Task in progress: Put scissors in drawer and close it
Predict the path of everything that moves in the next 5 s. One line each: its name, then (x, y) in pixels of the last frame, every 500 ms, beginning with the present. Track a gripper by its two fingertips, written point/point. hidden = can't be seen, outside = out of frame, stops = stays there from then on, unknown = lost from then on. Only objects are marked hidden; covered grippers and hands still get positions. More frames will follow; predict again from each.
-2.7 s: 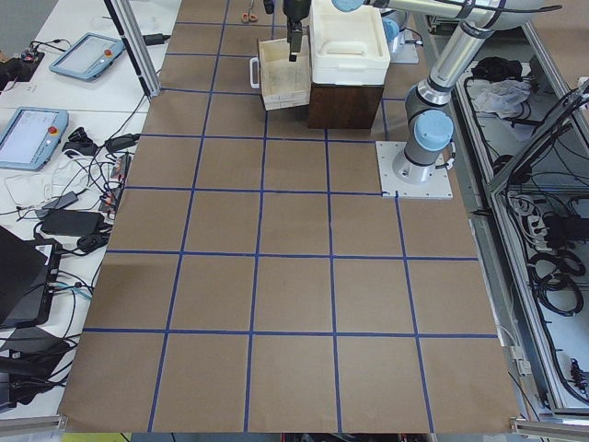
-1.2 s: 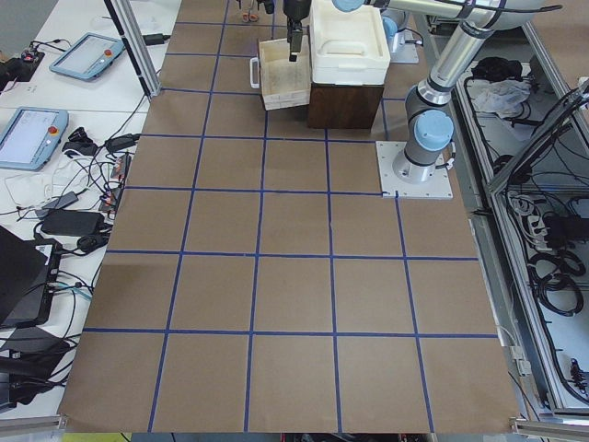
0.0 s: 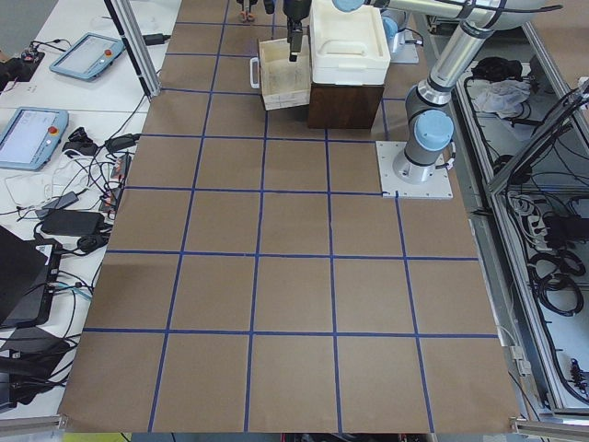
orange-handled scissors: (247, 12) (245, 3) hidden (257, 6) (262, 22) (269, 43) (274, 60) (275, 66) (276, 72) stops
left gripper: (243, 11)/(249, 11) outside outside (253, 4)/(260, 4) (258, 19)/(265, 19) (265, 39)/(272, 39) (268, 52)/(277, 52) (263, 46)/(278, 48) (258, 39)/(279, 44) (255, 35)/(280, 41) outside
right gripper: (293, 61)/(294, 55) (293, 61)/(294, 55) (293, 61)/(294, 55) (293, 61)/(294, 55) (293, 61)/(294, 55) (293, 61)/(294, 55) (293, 61)/(294, 55) (293, 61)/(294, 56) (293, 61)/(294, 56) (289, 63)/(290, 57) (275, 66)/(276, 61)

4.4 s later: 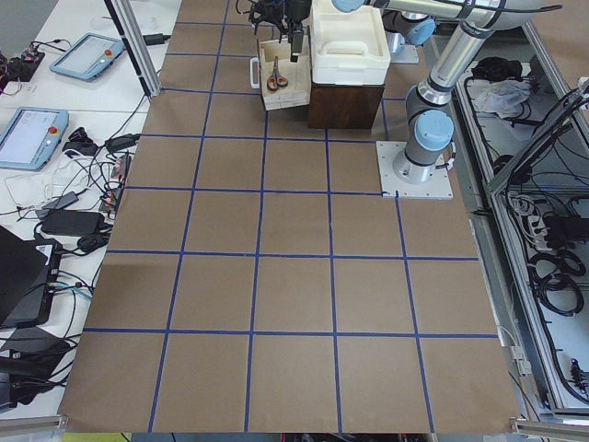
right gripper: (294, 62)/(294, 56) (279, 65)/(280, 60) (265, 68)/(266, 63) (250, 72)/(251, 66) (245, 78)/(245, 73) (239, 85)/(240, 79) (237, 91)/(237, 86) (242, 96)/(242, 91) (248, 93)/(247, 88) (251, 89)/(251, 84) (253, 84)/(253, 80)

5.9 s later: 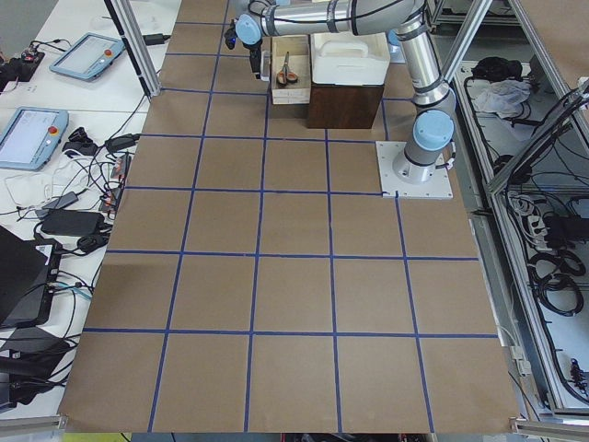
wooden drawer with white handle: (294, 69) (301, 69) (309, 69) (317, 69) (325, 69) (329, 69) stops
right gripper: (258, 79)/(258, 75) (264, 77)/(264, 72) (273, 77)/(272, 72) (282, 78)/(281, 73) (291, 79)/(289, 74) (294, 77)/(292, 72) (292, 67)/(291, 62) (287, 51)/(287, 47) (289, 38)/(289, 33) (292, 42)/(293, 37) (294, 48)/(295, 43)

